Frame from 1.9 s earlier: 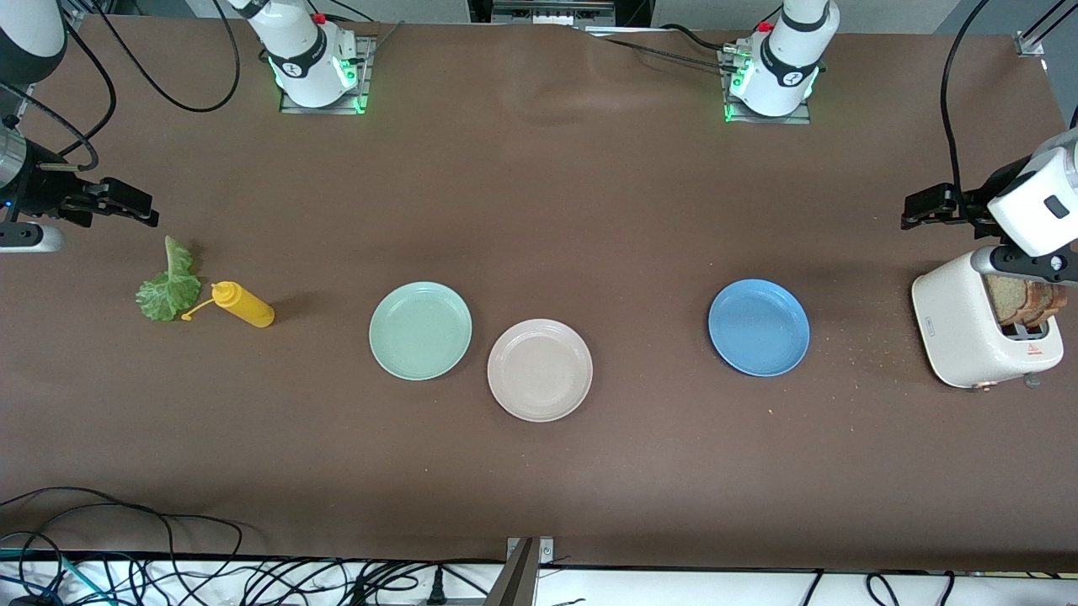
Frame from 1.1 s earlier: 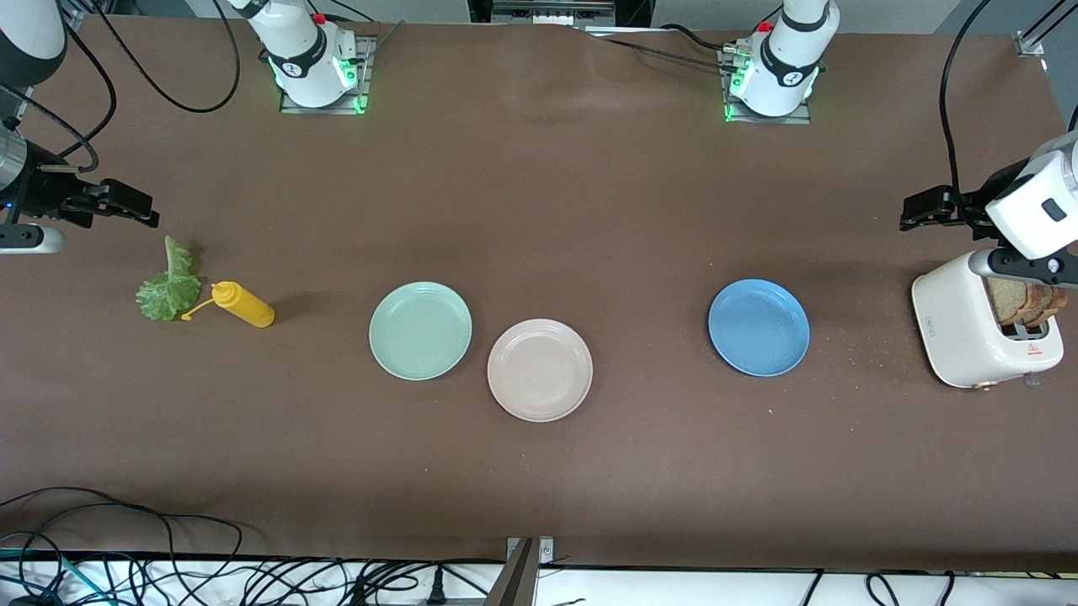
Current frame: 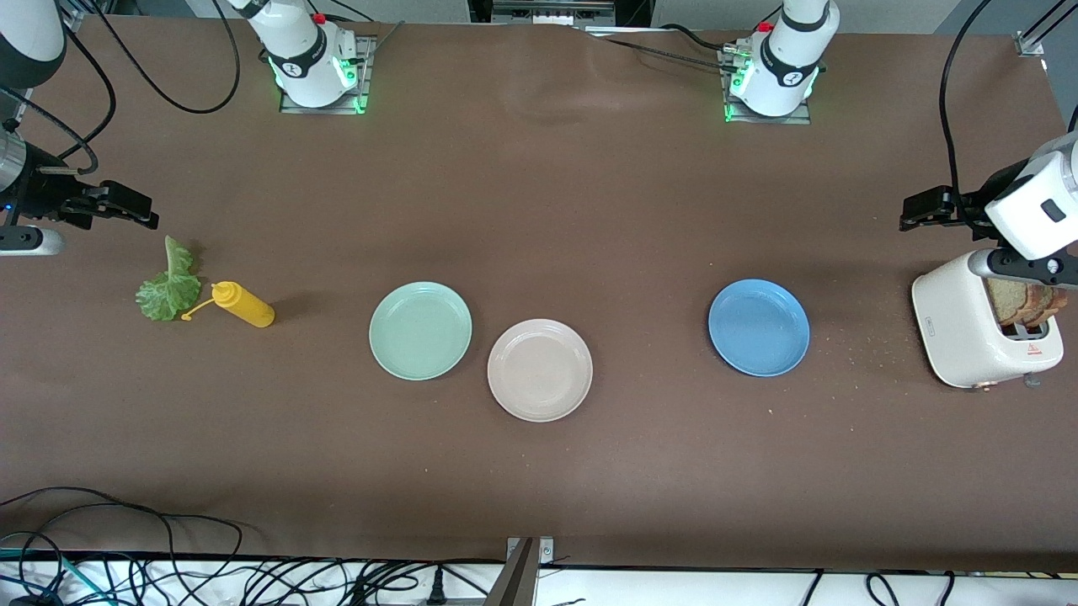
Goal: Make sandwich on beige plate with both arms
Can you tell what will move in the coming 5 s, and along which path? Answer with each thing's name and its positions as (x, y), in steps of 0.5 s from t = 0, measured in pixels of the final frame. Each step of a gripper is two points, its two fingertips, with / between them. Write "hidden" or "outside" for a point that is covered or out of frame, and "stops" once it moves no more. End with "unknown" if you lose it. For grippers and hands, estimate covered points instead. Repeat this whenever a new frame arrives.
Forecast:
robot's left gripper: (904, 223)/(971, 233) (904, 223)/(971, 233) (904, 223)/(972, 233) (905, 223)/(972, 233) (905, 224)/(972, 234) (904, 225)/(971, 235) (907, 226)/(974, 235) (909, 226)/(976, 235) (910, 226)/(977, 235) (912, 226)/(979, 235) (955, 258)/(1019, 256)

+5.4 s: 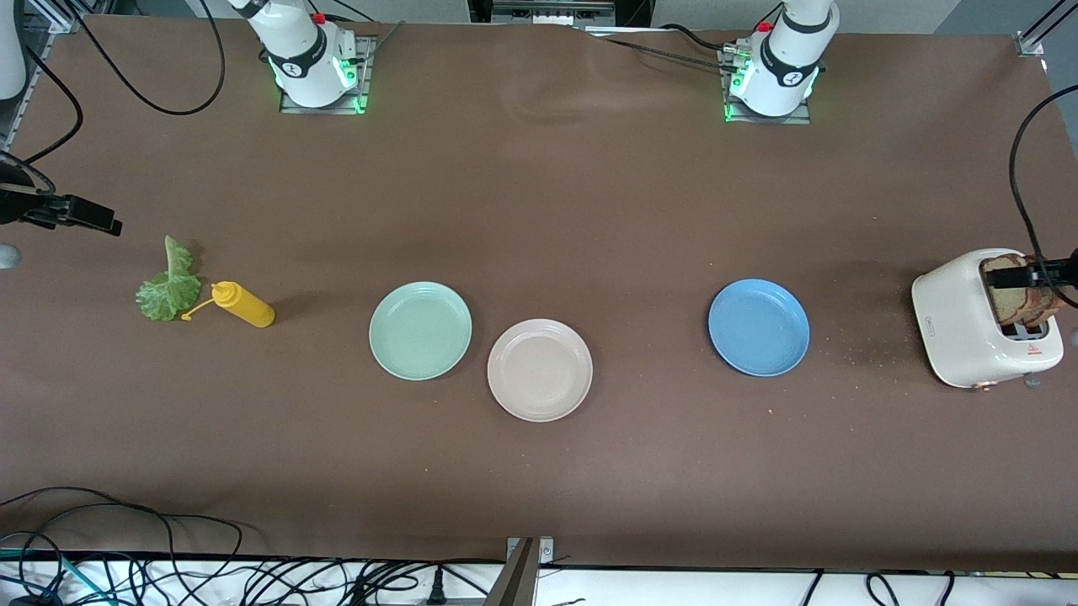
light bread slice: (1004, 293) (1004, 293) (1004, 293) (1004, 293) (1004, 293) (1004, 293) (1008, 293) (977, 294) (879, 297) (719, 306) (615, 325)
robot's left gripper: (988, 277)/(1050, 271) (999, 283)/(1059, 275) (998, 287)/(1055, 280) (989, 288)/(1044, 281) (990, 289)/(1034, 283) (1006, 286)/(1014, 285) (1025, 286)/(1030, 285) (1035, 277)/(1040, 276) (913, 288)/(917, 287) (733, 295)/(735, 295) (624, 320)/(626, 320)

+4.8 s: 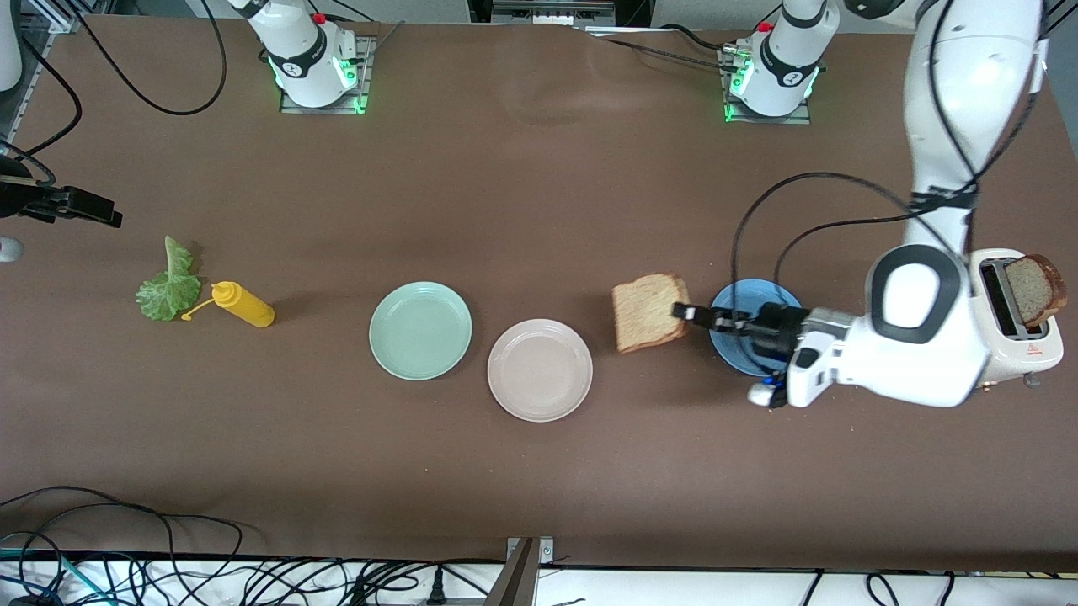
light bread slice: (650, 311) (579, 338) (539, 350) (530, 353) (526, 356) (526, 362) (535, 367) (544, 372) stops
robot's left gripper: (673, 307)/(675, 308) (598, 334)/(601, 335) (560, 344)/(562, 344) (551, 346)/(553, 346) (545, 349)/(547, 350) (547, 354)/(552, 355) (562, 362)/(575, 364) (572, 369)/(585, 370) (602, 380)/(621, 377) (705, 381)/(742, 375) (848, 367)/(891, 356)
robot's right gripper: (55, 217)/(116, 221) (55, 217)/(116, 221) (54, 217)/(116, 221) (54, 218)/(115, 221) (54, 218)/(115, 222) (54, 218)/(115, 222) (53, 218)/(114, 222) (67, 252)/(122, 258) (111, 278)/(157, 286) (139, 277)/(181, 284) (157, 275)/(190, 279)

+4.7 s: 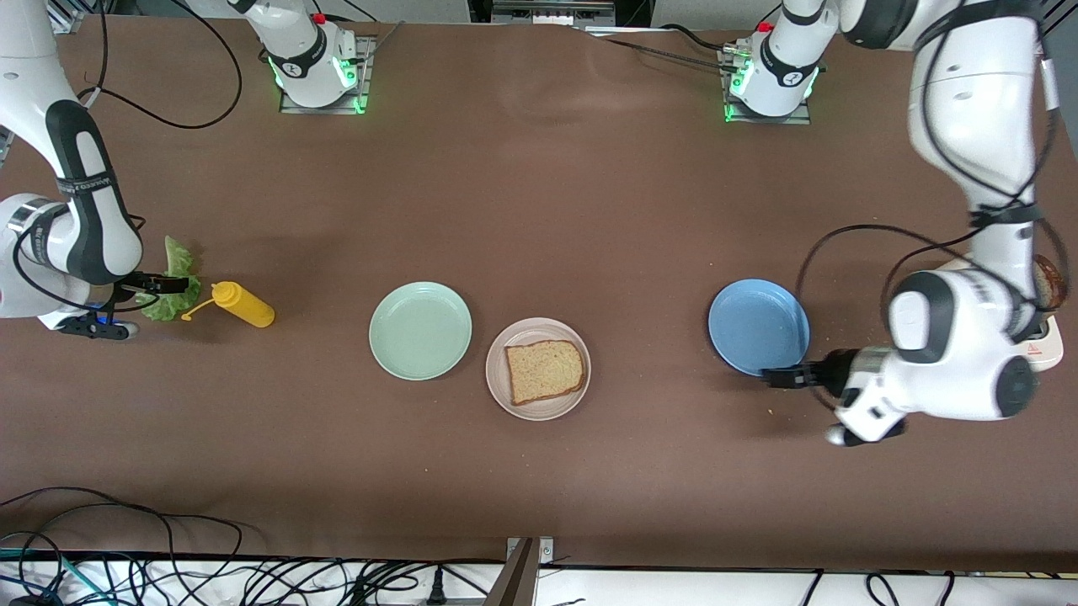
green lettuce leaf: (168, 286) (159, 286) (150, 286) (173, 292) (241, 306) (308, 321) (388, 326) (483, 321) (531, 332) (542, 340) (547, 348)
robot's left gripper: (758, 374)/(798, 368) (866, 366)/(911, 355) (891, 359)/(942, 350) (904, 332)/(960, 325) (913, 328)/(972, 321) stops
robot's right gripper: (141, 277)/(183, 283) (163, 276)/(186, 279) (166, 280)/(172, 281) (128, 271)/(133, 271) (134, 275)/(140, 275) (251, 294)/(256, 291) (389, 314)/(394, 310) (466, 311)/(469, 306) (521, 333)/(524, 329) (536, 344)/(538, 340) (540, 352)/(542, 348)

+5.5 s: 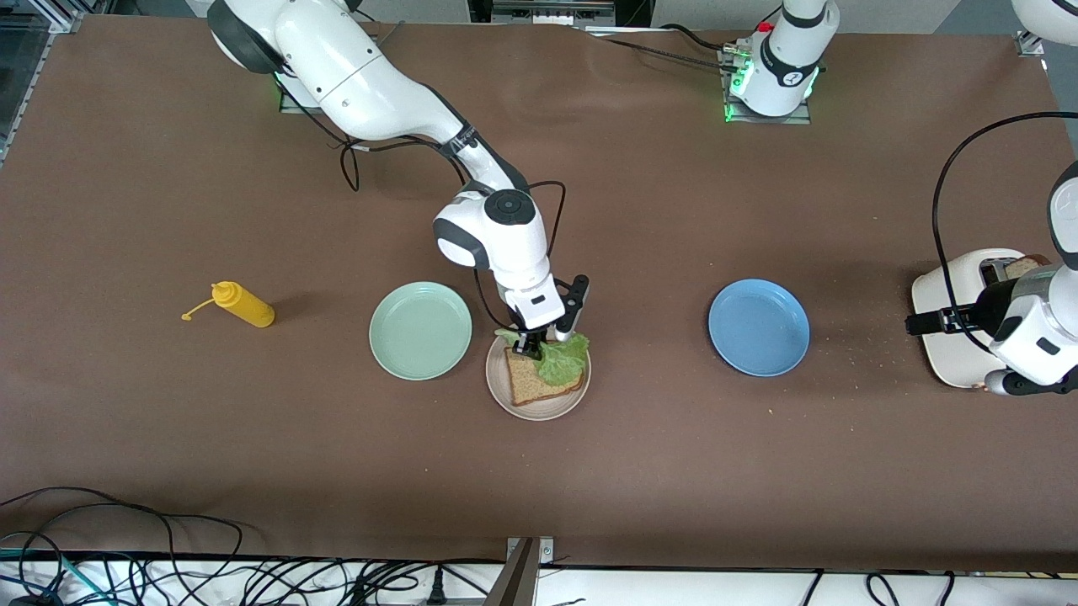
green lettuce leaf: (552, 357) (549, 365) (544, 373) (538, 380) stops
robot's right gripper: (536, 360)/(541, 348) (534, 365)/(537, 357) (526, 370)/(531, 360) (520, 378)/(534, 347) (504, 380)/(524, 343) (392, 350)/(435, 313) (176, 311)/(246, 286) (55, 294)/(116, 267) (91, 280)/(116, 239) (161, 276)/(169, 231) (192, 284)/(198, 240)

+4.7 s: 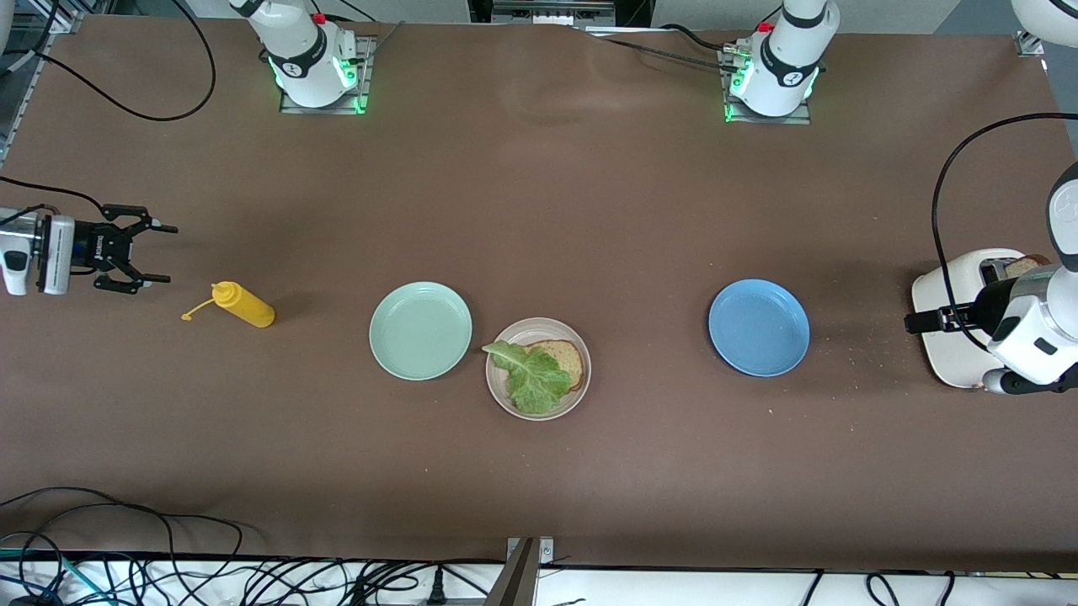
yellow mustard bottle: (241, 303) (241, 303) (241, 303) (245, 308) (254, 321) (263, 333) (305, 349) (352, 365) (403, 354) (442, 341) (447, 340)
robot's left gripper: (908, 324)/(968, 316) (908, 324)/(968, 316) (908, 323)/(967, 316) (907, 323)/(967, 316) (907, 323)/(967, 315) (907, 323)/(967, 315) (907, 323)/(967, 315) (907, 322)/(967, 315) (910, 320)/(970, 313) (961, 316)/(1025, 304) (1043, 293)/outside
robot's right gripper: (170, 277)/(178, 232) (202, 288)/(207, 243) (219, 310)/(228, 266) (231, 326)/(240, 282) (260, 333)/(267, 295) (289, 344)/(291, 331) (323, 362)/(324, 359) (357, 371)/(357, 368) (401, 363)/(402, 361) (432, 351)/(433, 348) (441, 347)/(442, 344)

